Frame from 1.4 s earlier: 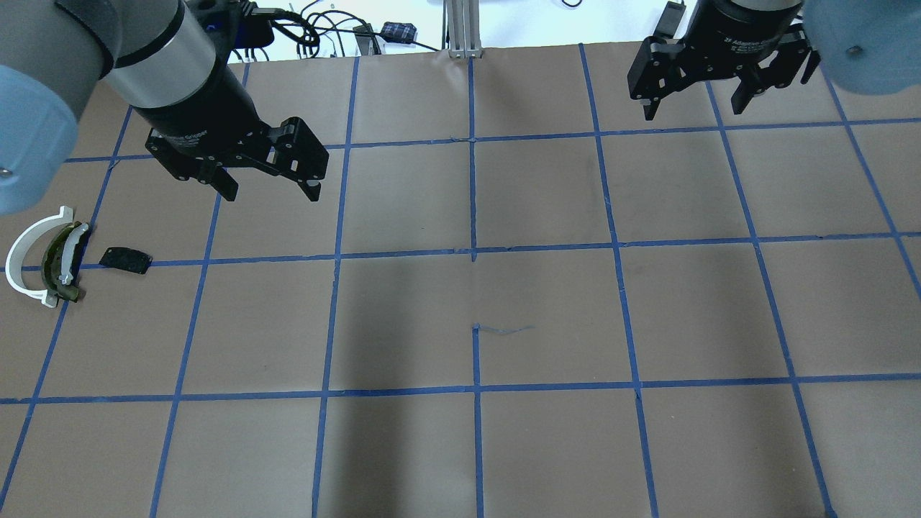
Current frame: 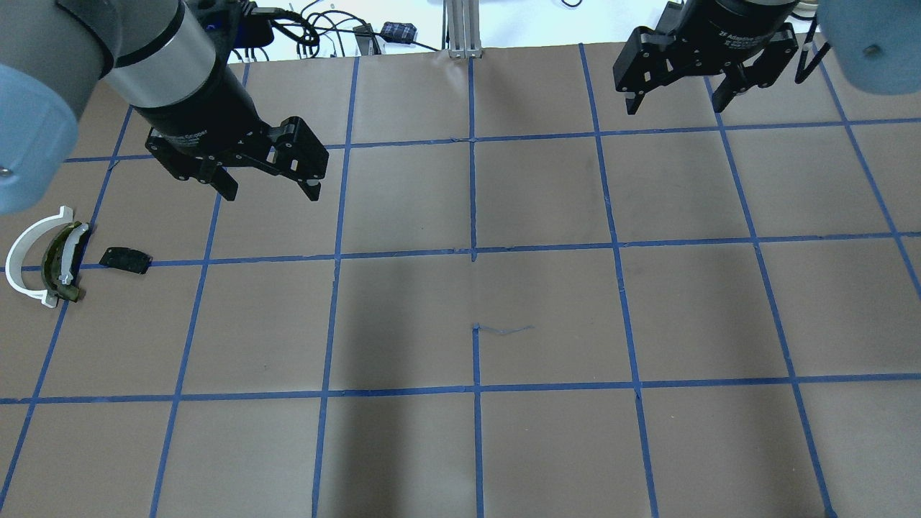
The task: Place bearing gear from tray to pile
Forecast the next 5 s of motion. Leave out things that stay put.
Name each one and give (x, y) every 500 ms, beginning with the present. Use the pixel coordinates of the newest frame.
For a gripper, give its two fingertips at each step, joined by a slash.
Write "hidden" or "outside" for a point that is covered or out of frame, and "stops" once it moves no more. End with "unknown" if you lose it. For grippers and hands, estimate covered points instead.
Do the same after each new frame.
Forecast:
robot's right gripper: (634, 108)/(714, 105) (736, 89)/(814, 69) outside outside outside outside outside outside outside outside outside

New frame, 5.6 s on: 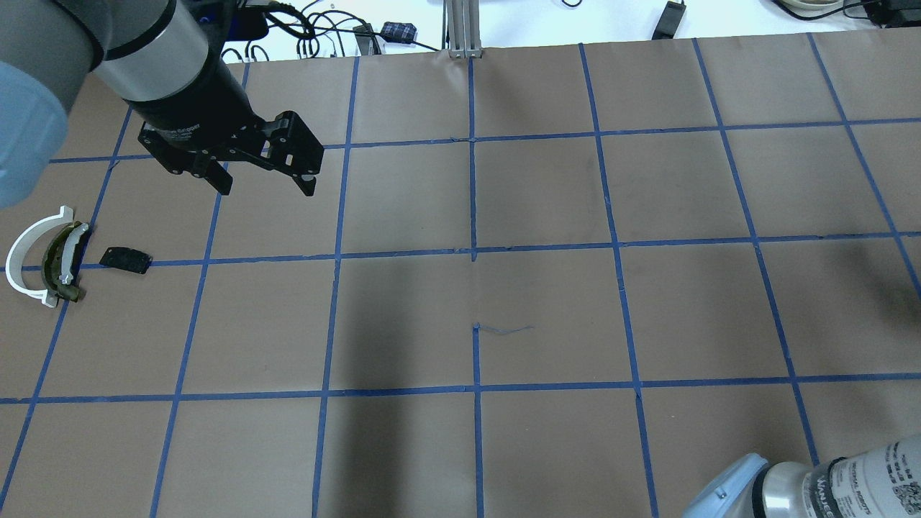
robot's left gripper: (233, 189)/(309, 189) (233, 187)/(309, 188) (233, 187)/(309, 187) (236, 191)/(311, 191) (236, 193)/(312, 193) (237, 193)/(312, 193) (242, 200)/(316, 200) (295, 198)/(361, 188) (386, 238)/(442, 222) (416, 271)/(463, 248) (423, 283)/(468, 260)
robot's right gripper: outside (909, 245)/(918, 236) (747, 183)/(760, 176) (593, 194)/(608, 189) (480, 234)/(495, 230) (466, 253)/(487, 244) (508, 226)/(554, 206) (668, 181)/(718, 159) (874, 198)/outside outside outside

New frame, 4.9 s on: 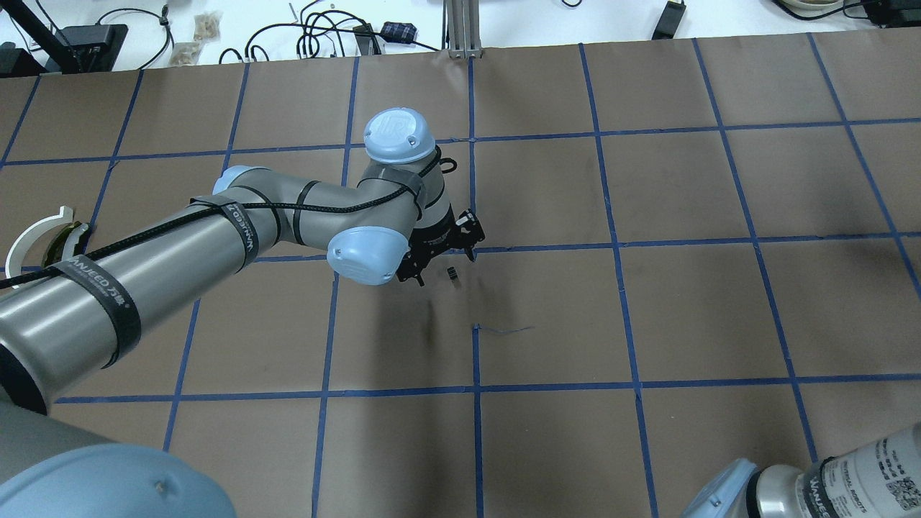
small black bearing gear: (452, 272) (452, 272) (452, 276) (423, 271) (320, 261) (237, 284) (154, 307) (132, 311) stops
small black bearing gear: hidden hidden hidden hidden hidden hidden hidden (676, 180) (552, 215) hidden hidden
robot's left gripper: (422, 282)/(467, 258) (427, 288)/(469, 270) (444, 286)/(458, 280) (438, 271)/(445, 268) (301, 264)/(308, 262) (167, 298)/(175, 296) (129, 317)/(136, 316) (131, 318)/(140, 316) (106, 317)/(147, 303) (110, 298)/(162, 283) (140, 281)/(194, 268)
robot's right gripper: outside outside outside outside outside outside outside (702, 179)/(722, 177) (547, 221)/(566, 221) (473, 243)/(491, 244) (466, 249)/(483, 250)

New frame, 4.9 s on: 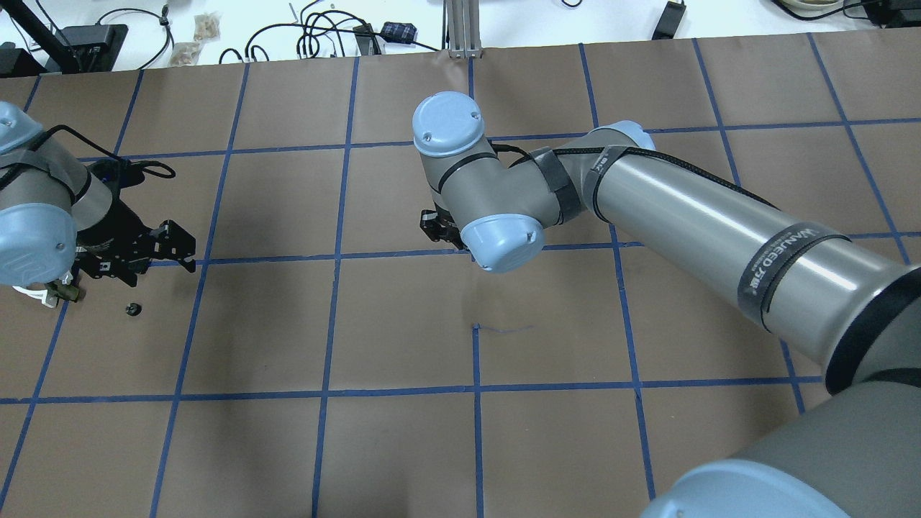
small black bearing gear: hidden hidden hidden (488, 246) (488, 246) (488, 246) (488, 246) (488, 246) (488, 246) (487, 247) (436, 233)
robot's left gripper: (138, 282)/(192, 269) (167, 276)/(220, 261) (193, 270)/(246, 256) (231, 264)/(283, 253) (305, 253)/(355, 233) (415, 233)/(460, 207) (454, 249)/(498, 227) (463, 260)/(500, 241) (465, 260)/(499, 243) (475, 258)/(493, 250) (469, 242)/(480, 237)
robot's right gripper: (467, 249)/(483, 249) (460, 248)/(489, 249) (453, 245)/(495, 247) (477, 205)/(525, 204) (563, 155)/(625, 150) (593, 140)/(668, 126) (604, 150)/(683, 135) (605, 155)/(685, 140) stops

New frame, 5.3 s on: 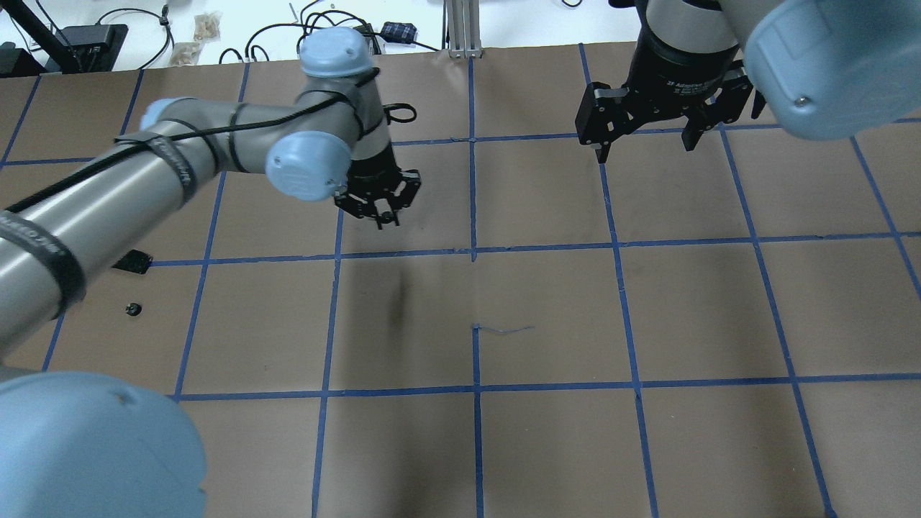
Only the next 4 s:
small black bearing gear: (387, 219) (268, 241) (158, 264) (151, 286) (146, 300) (147, 306) (149, 312) stops
robot's left gripper: (383, 227)/(396, 223) (206, 240)/(220, 239) (157, 268)/(169, 268) (149, 292)/(161, 292) (138, 306)/(153, 304) (128, 294)/(162, 289) (170, 217)/(214, 209) (195, 189)/(249, 187) (159, 163)/(214, 158)

